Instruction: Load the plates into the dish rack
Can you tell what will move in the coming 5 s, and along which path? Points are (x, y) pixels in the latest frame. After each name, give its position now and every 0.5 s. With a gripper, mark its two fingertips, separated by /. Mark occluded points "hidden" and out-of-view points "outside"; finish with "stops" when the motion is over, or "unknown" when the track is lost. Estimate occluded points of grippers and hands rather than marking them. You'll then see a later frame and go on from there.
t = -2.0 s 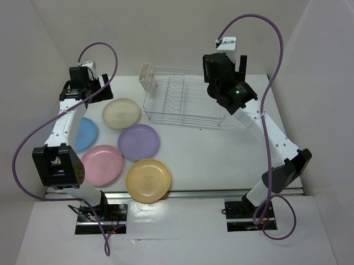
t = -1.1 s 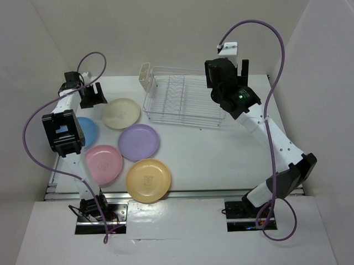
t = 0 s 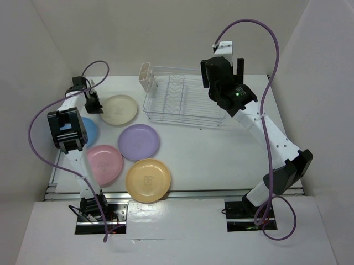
cream plate: (119, 109) (116, 100) (115, 85) (157, 53) (169, 63) (175, 72) (179, 80) (176, 84) stops
robot's left gripper: (102, 113)/(102, 113) (95, 96)/(95, 96) (92, 75)/(92, 75) (144, 39)/(144, 39) (158, 50)/(158, 50) (169, 58)/(169, 58) (171, 66)/(171, 66) (163, 74)/(164, 75) (158, 73)/(165, 88) (150, 76)/(160, 92) (111, 110)/(129, 118)
robot's right gripper: (213, 75)/(236, 75) (210, 76)/(233, 75) (208, 79)/(230, 77) (207, 80)/(229, 78) (208, 85)/(230, 82) (210, 88)/(232, 85) (208, 88)/(231, 85) (209, 89)/(231, 86) (210, 92)/(231, 88) (212, 96)/(233, 93) (204, 100)/(225, 96)

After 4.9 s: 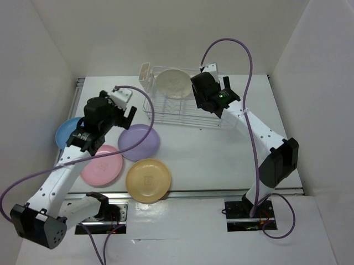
purple plate: (139, 142) (139, 142) (139, 142) (138, 141) (136, 139) (142, 134) (143, 134) (137, 128) (133, 95) (141, 69) (179, 67)
robot's left gripper: (115, 104)/(133, 114) (113, 132)/(126, 134) (116, 127)/(128, 127) (117, 129)/(126, 129) (122, 126)/(129, 127) (130, 128)/(130, 128) (128, 128)/(128, 128) (122, 123)/(122, 123) (103, 95)/(103, 95) (129, 53)/(129, 53) (164, 55)/(164, 55)
robot's right gripper: (206, 100)/(227, 96) (205, 102)/(225, 99) (210, 103)/(231, 101) (210, 103)/(232, 101) (212, 103)/(233, 101) (212, 104)/(233, 101) (212, 104)/(233, 101) (212, 104)/(233, 101) (212, 104)/(233, 102) (215, 107)/(236, 104) (216, 107)/(236, 105)

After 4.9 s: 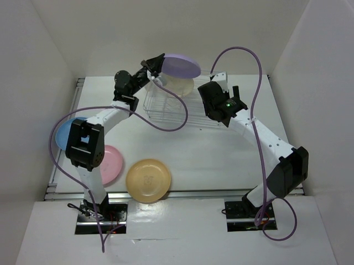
purple plate: (180, 66) (174, 71) (175, 84) (176, 91) (175, 92) stops
robot's left gripper: (165, 54)/(165, 54) (161, 59)/(161, 59) (164, 72)/(164, 72) (166, 81)/(166, 81) (162, 83)/(170, 98) (154, 84)/(164, 98) (141, 72)/(155, 83) (97, 87)/(116, 89) (74, 152)/(92, 144) (67, 153)/(83, 143) (59, 150)/(71, 136)
robot's right gripper: (216, 107)/(236, 105) (216, 108)/(236, 105) (215, 109)/(235, 106) (214, 110)/(234, 107) (214, 110)/(234, 107) (213, 110)/(233, 107) (211, 111)/(231, 108) (211, 116)/(231, 112) (209, 117)/(229, 113) (211, 119)/(231, 116) (210, 119)/(231, 116)

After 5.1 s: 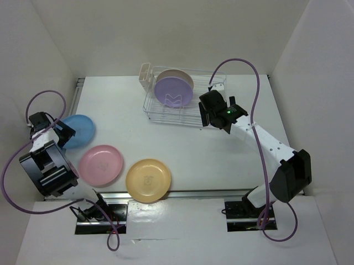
blue plate: (74, 132) (76, 130) (87, 122) (108, 121) (110, 120) (110, 120) (112, 120) (116, 111) (110, 71) (156, 70) (168, 74)
robot's left gripper: (61, 150)/(73, 136) (67, 146)/(76, 133) (79, 137)/(83, 133) (90, 127)/(90, 127) (90, 114)/(93, 113) (85, 111)/(96, 107) (96, 116)/(100, 115) (99, 114)/(99, 114) (87, 65)/(87, 65) (141, 57)/(141, 57) (150, 60)/(150, 60)

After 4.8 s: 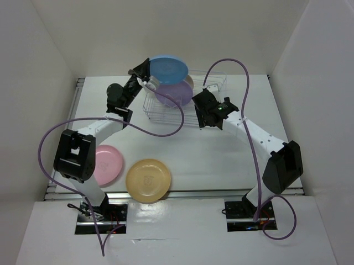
blue plate: (168, 70) (169, 81) (173, 83) (176, 85) (175, 90) (174, 94) stops
robot's left gripper: (150, 58)/(150, 58) (156, 69)/(156, 69) (162, 76)/(162, 76) (165, 68)/(165, 68) (166, 79)/(166, 79) (159, 82)/(168, 97) (144, 70)/(159, 83) (112, 115)/(126, 116) (85, 148)/(102, 141) (84, 163)/(101, 156) (98, 157)/(106, 154)
robot's right gripper: (208, 122)/(227, 118) (208, 126)/(227, 121) (205, 129)/(223, 124) (205, 131)/(222, 125) (205, 132)/(222, 126) (204, 132)/(222, 126) (205, 130)/(223, 125) (206, 128)/(224, 123) (206, 125)/(225, 121) (207, 126)/(226, 122) (208, 127)/(227, 123)

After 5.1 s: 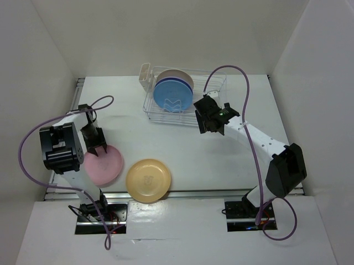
pink plate: (101, 165) (101, 151) (99, 134) (99, 134) (99, 134) (99, 133) (110, 126) (116, 123) (140, 89) (162, 79) (174, 94)
robot's left gripper: (98, 155)/(106, 152) (95, 143)/(103, 139) (91, 107)/(99, 103) (72, 115)/(89, 108) (73, 141)/(88, 133) (82, 133)/(91, 127) (94, 129)/(95, 129) (98, 128)/(98, 128) (95, 65)/(95, 65) (141, 64)/(141, 64) (157, 83)/(157, 83)

